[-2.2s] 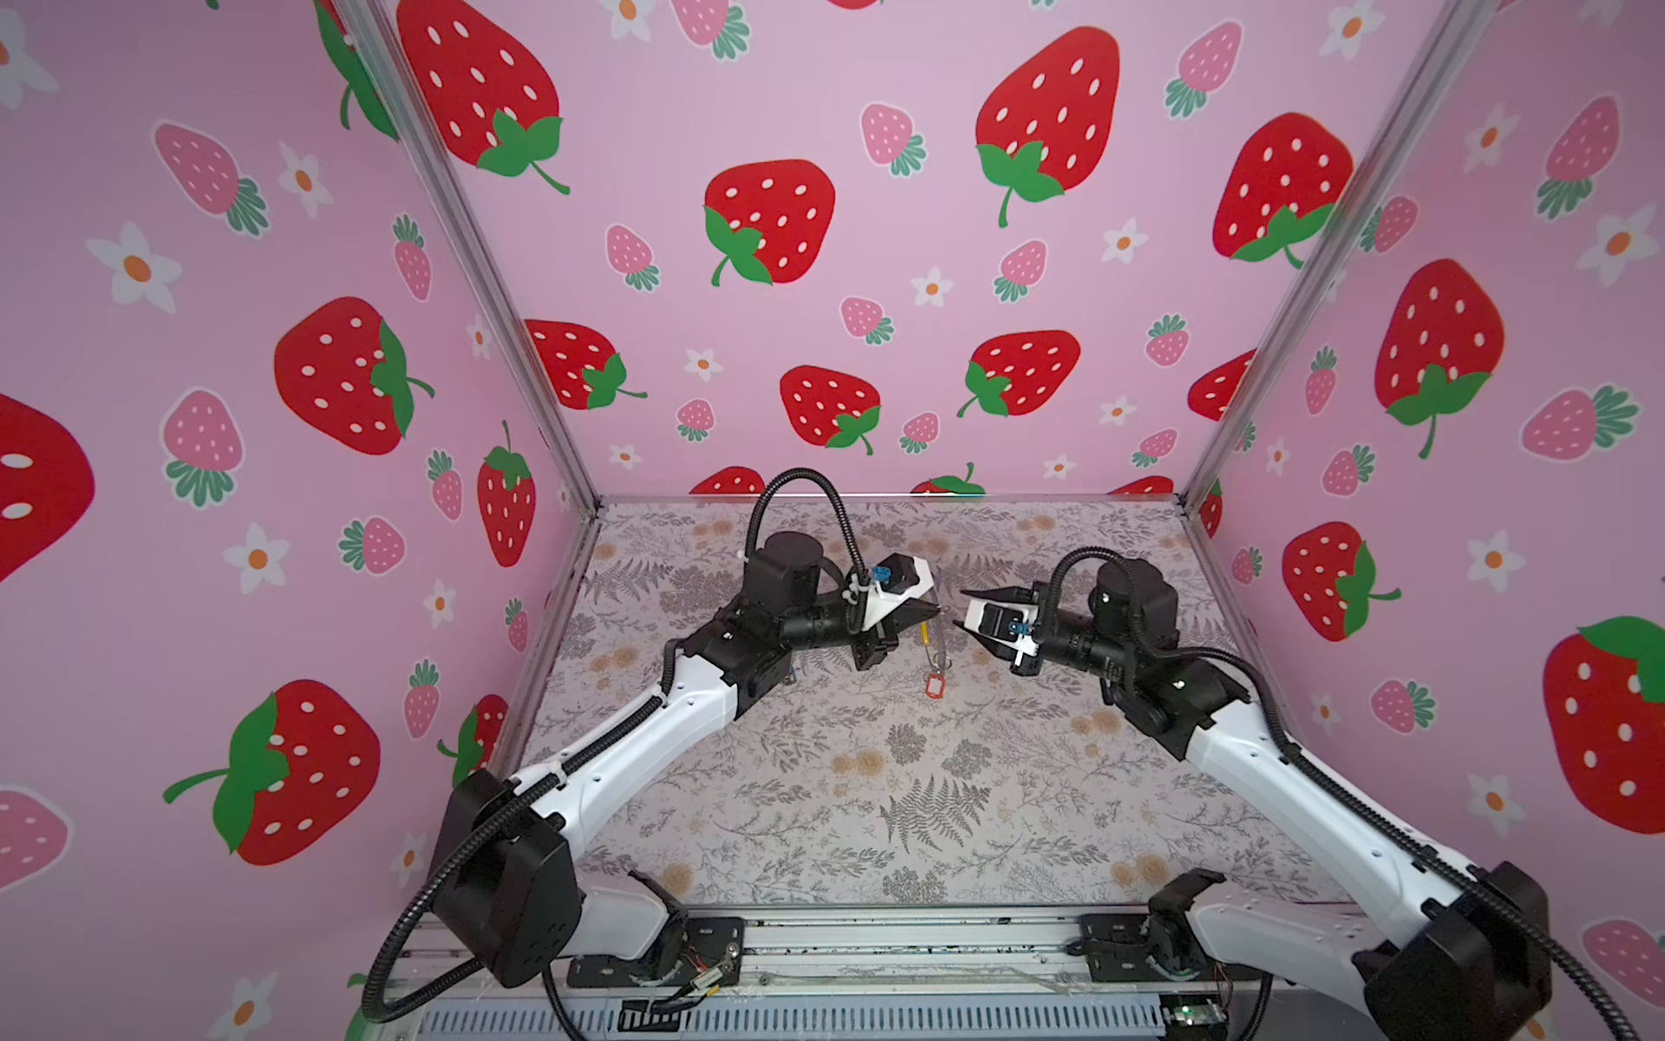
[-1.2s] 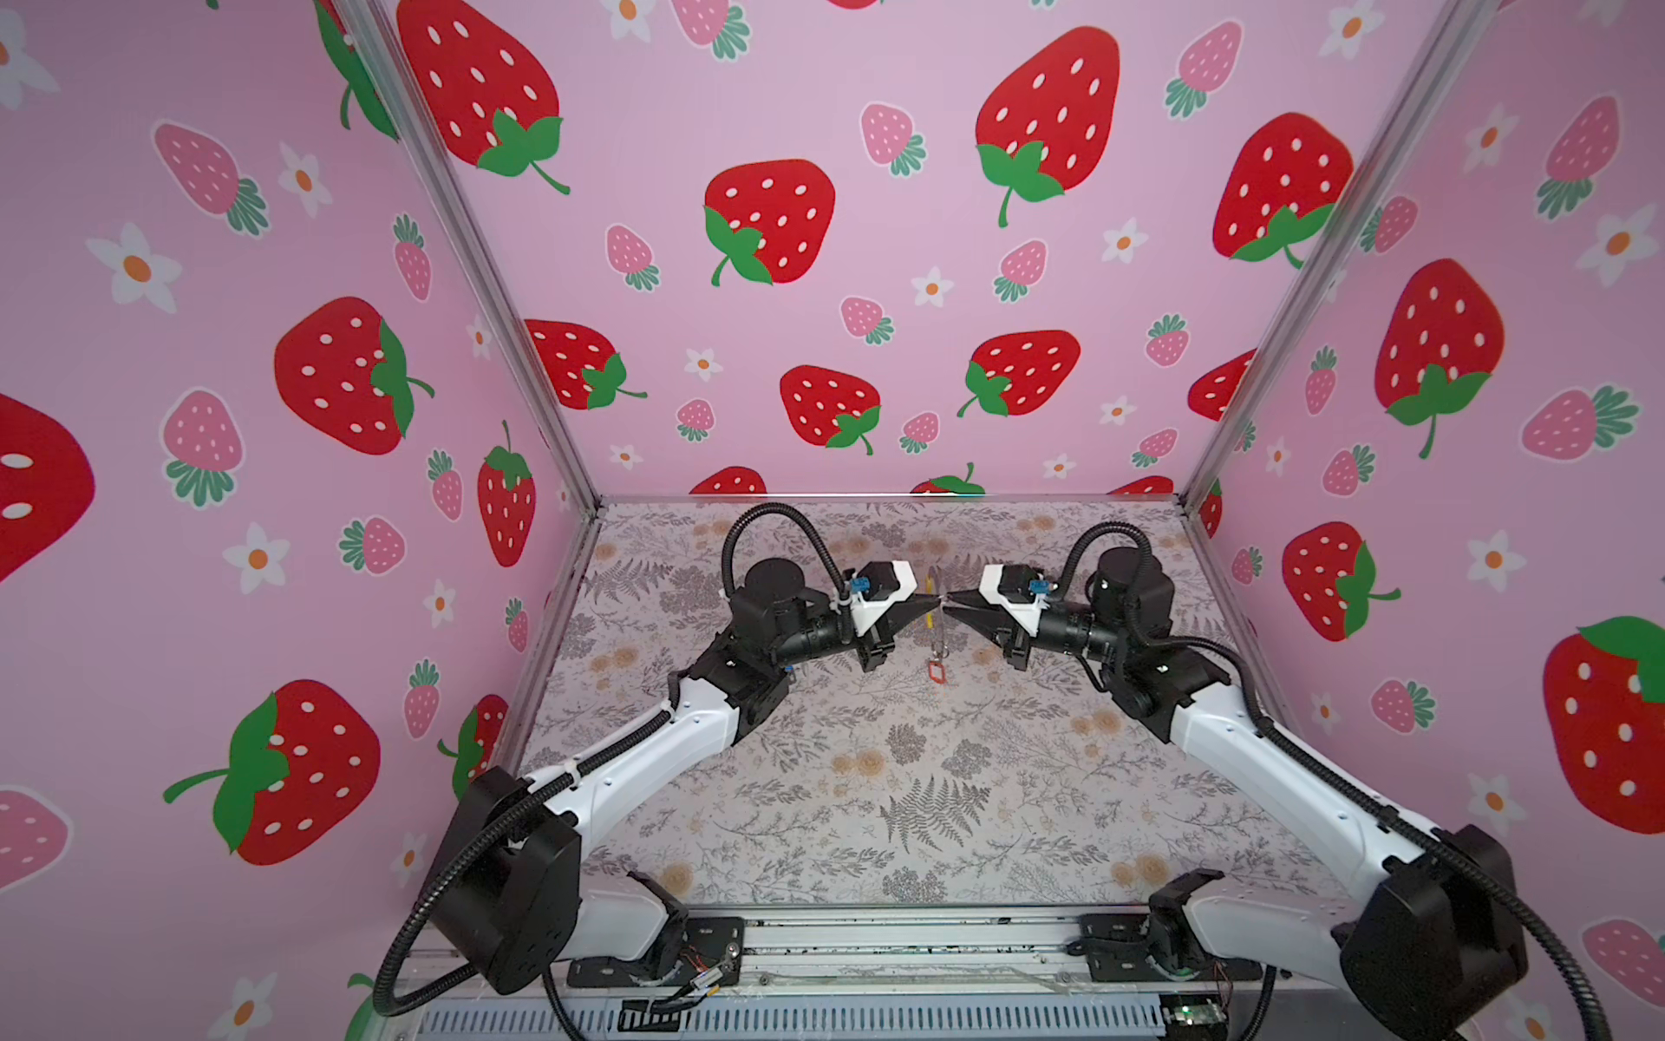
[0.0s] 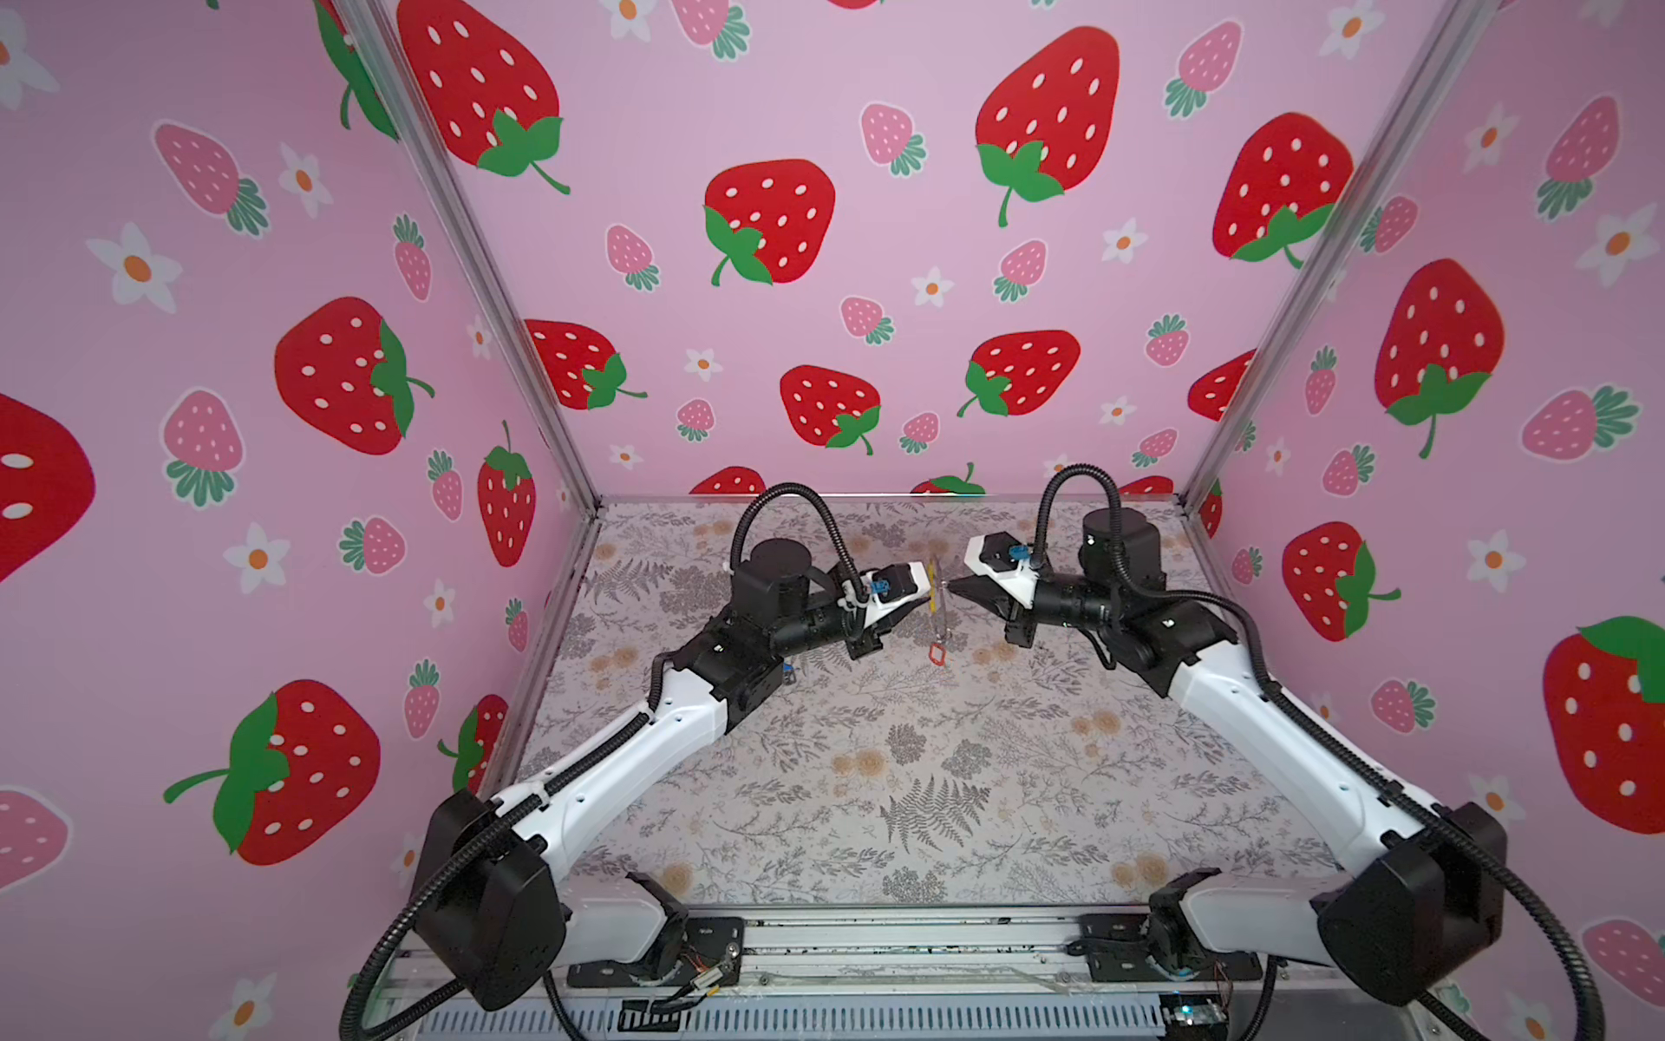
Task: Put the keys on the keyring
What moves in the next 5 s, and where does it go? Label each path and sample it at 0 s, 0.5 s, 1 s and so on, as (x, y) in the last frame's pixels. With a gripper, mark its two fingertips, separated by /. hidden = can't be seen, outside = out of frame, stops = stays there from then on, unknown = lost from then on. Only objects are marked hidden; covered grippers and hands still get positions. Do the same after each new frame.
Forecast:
robot's left gripper: (919, 580)/(925, 597) (940, 588)/(944, 604) (935, 578)/(939, 592) (935, 576)/(939, 590) (939, 578)/(943, 591) (944, 578)/(946, 583) (946, 582)/(946, 583) (941, 568)/(941, 569) (935, 559)/(935, 559) (944, 569)/(945, 569) (948, 572)/(948, 572)

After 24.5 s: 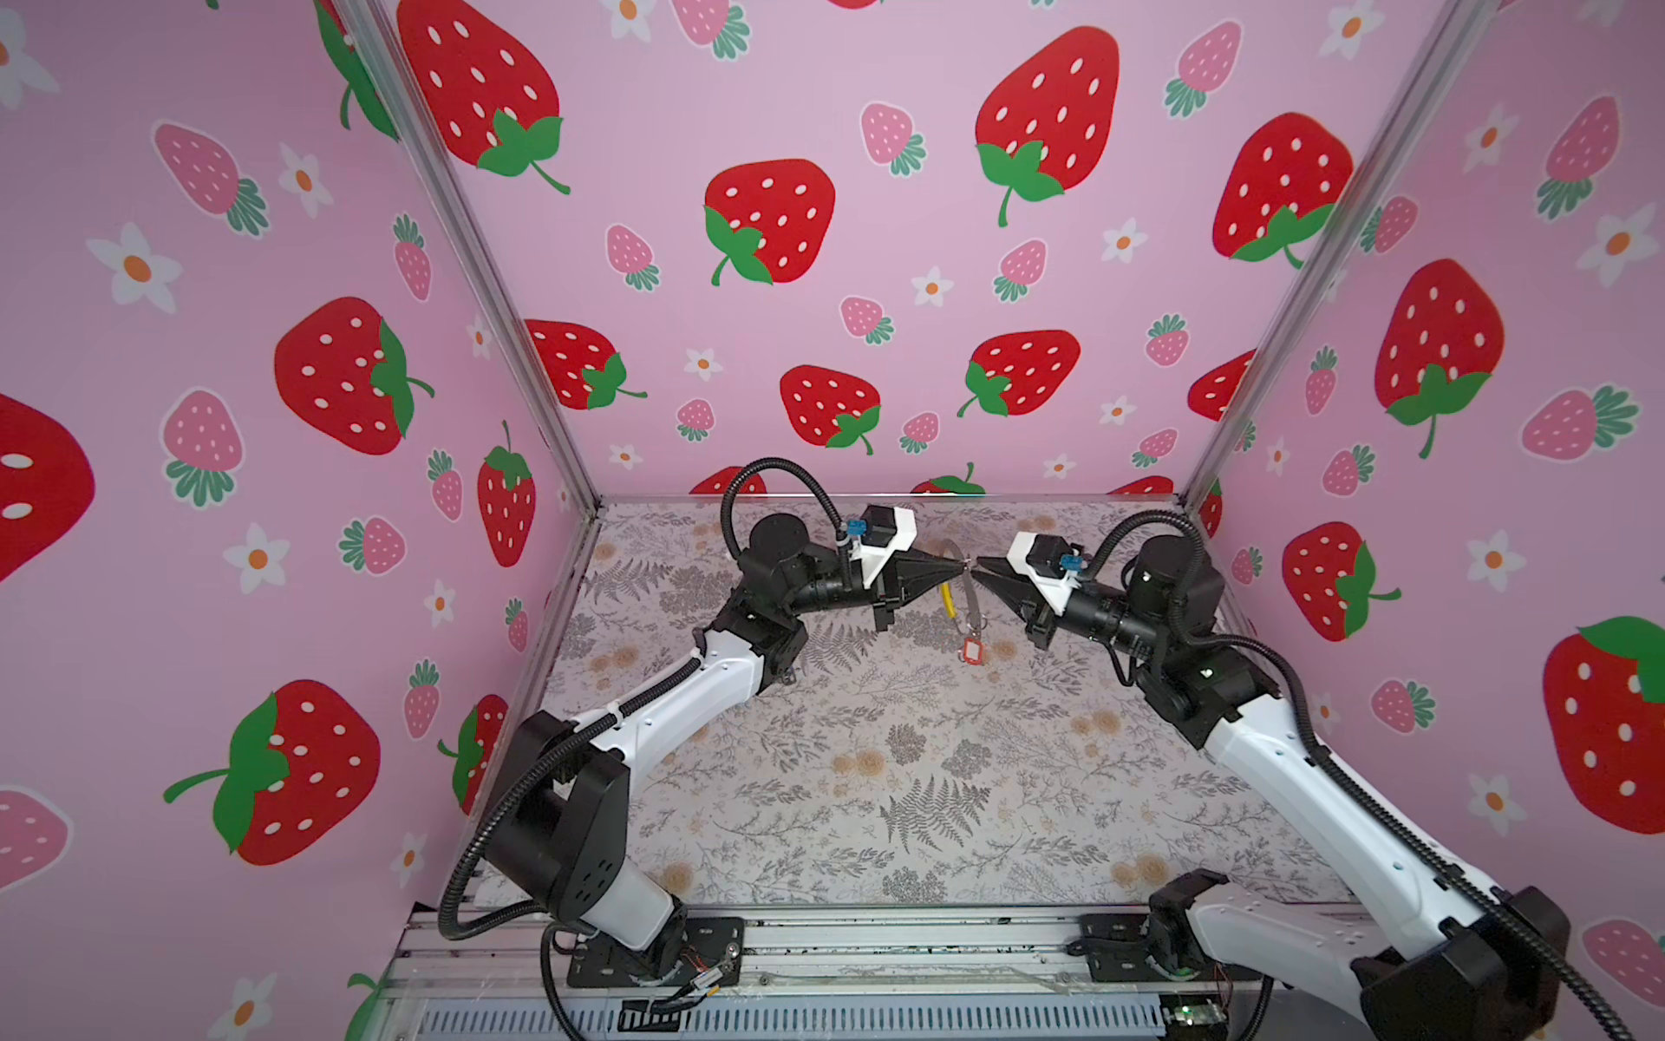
metal keyring: (968, 586) (963, 594) (967, 592) (968, 587) (972, 575) (968, 585) (962, 601) (960, 615) (970, 622) stops
key with red tag: (973, 648) (951, 655) (949, 650) (950, 642) (943, 624) (940, 630) (938, 643) (938, 656) (947, 669) stops
key with yellow tag: (947, 596) (962, 596) (973, 573) (974, 569) (979, 570) (977, 584) (972, 601) (968, 615) stops
robot's left gripper: (952, 573)/(952, 573) (952, 576)/(952, 576) (953, 577)/(953, 578) (952, 579)/(952, 580) (939, 542)/(948, 570) (932, 539)/(945, 565) (823, 570)/(842, 579) (785, 657)/(801, 664) stops
robot's right gripper: (974, 570)/(979, 561) (970, 575)/(973, 569) (969, 578)/(971, 572) (967, 578)/(968, 576) (976, 564)/(976, 564) (973, 571)/(973, 571) (972, 581)/(972, 581) (965, 613)/(965, 613) stops

